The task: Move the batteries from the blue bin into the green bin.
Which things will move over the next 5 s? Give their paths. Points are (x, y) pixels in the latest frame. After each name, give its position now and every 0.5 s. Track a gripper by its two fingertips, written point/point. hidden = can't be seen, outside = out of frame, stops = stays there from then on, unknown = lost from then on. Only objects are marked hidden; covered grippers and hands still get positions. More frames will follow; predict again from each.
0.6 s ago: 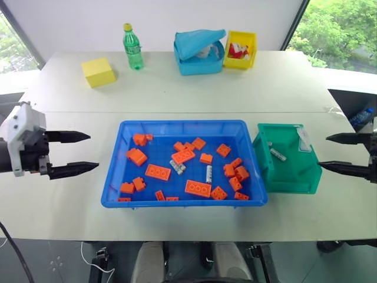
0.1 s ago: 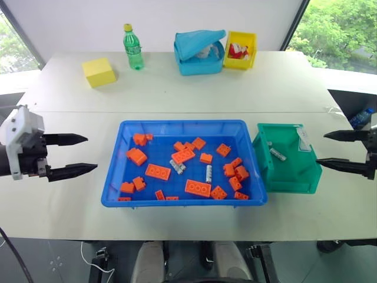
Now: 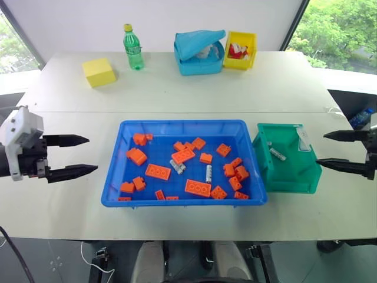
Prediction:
grey battery: (176, 167) (176, 166) (176, 166) (174, 166) (158, 175) (145, 183) (142, 185) (141, 186) (140, 187) (152, 182) (213, 157)
grey battery: (180, 164) (180, 163) (179, 163) (178, 163) (161, 160) (162, 169) (182, 188) (186, 192) stops
grey battery: (278, 154) (278, 154) (278, 154) hidden hidden hidden (272, 151) (272, 151) (271, 150) (271, 151) (274, 152)
long orange brick: (158, 172) (158, 172) (157, 171) (156, 170) (144, 179) (135, 186) stops
long orange brick: (183, 156) (183, 155) (183, 154) (182, 155) (183, 155) (166, 155) (136, 154) (132, 160) (137, 164) (141, 165) (144, 164)
square orange brick: (219, 194) (218, 193) (217, 192) (216, 192) (216, 191) (219, 191) (224, 191) stops
small orange brick: (139, 183) (139, 183) (138, 183) (137, 182) (129, 183) (123, 184) stops
left gripper: (90, 140)/(98, 167) (110, 147)/(116, 176) (127, 154)/(131, 186) (125, 158)/(132, 190) (125, 154)/(133, 186) (120, 149)/(128, 179) (110, 145)/(119, 173) (106, 151)/(113, 179) (104, 161)/(105, 192) (106, 166)/(104, 198) (129, 153)/(128, 185)
right gripper: (323, 136)/(315, 160) (250, 131)/(252, 157) (187, 134)/(199, 159) (175, 149)/(189, 172) (174, 149)/(184, 171) (159, 146)/(165, 166) (133, 144)/(135, 164) (129, 153)/(132, 172) (135, 169)/(139, 188) (150, 175)/(153, 192) (214, 149)/(210, 165)

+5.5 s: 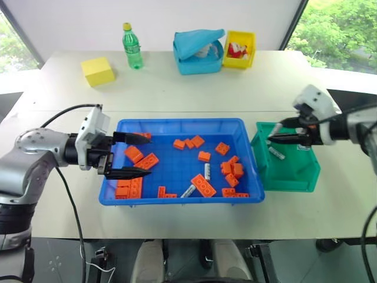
grey battery: (274, 131) (276, 146) (279, 146) hidden hidden (276, 147) (272, 145) hidden hidden (278, 148) (276, 147)
grey battery: (188, 192) (187, 191) (188, 191) (186, 190) (201, 173) (272, 136) (283, 161) hidden hidden (288, 165) (286, 163)
grey battery: (207, 172) (205, 171) (208, 172) hidden hidden (210, 171) (207, 171) (207, 171) (206, 171) (214, 140) (254, 131)
grey battery: (276, 153) (278, 168) (286, 173) hidden hidden (291, 176) (287, 175) hidden hidden (292, 177) (290, 176)
left gripper: (151, 140)/(151, 172) (153, 139)/(153, 169) (152, 143)/(152, 175) (150, 142)/(151, 175) (151, 141)/(152, 173) (158, 137)/(159, 168) (161, 139)/(160, 170) (154, 145)/(155, 178) (148, 149)/(151, 184) (151, 142)/(155, 176) (154, 135)/(158, 165)
right gripper: (279, 123)/(267, 139) (272, 108)/(259, 132) (197, 146)/(204, 172) (188, 171)/(194, 183) (200, 169)/(203, 175) (273, 124)/(268, 135) (263, 120)/(257, 143) (224, 143)/(233, 163) (195, 163)/(212, 177) (215, 134)/(218, 141) (259, 126)/(255, 135)

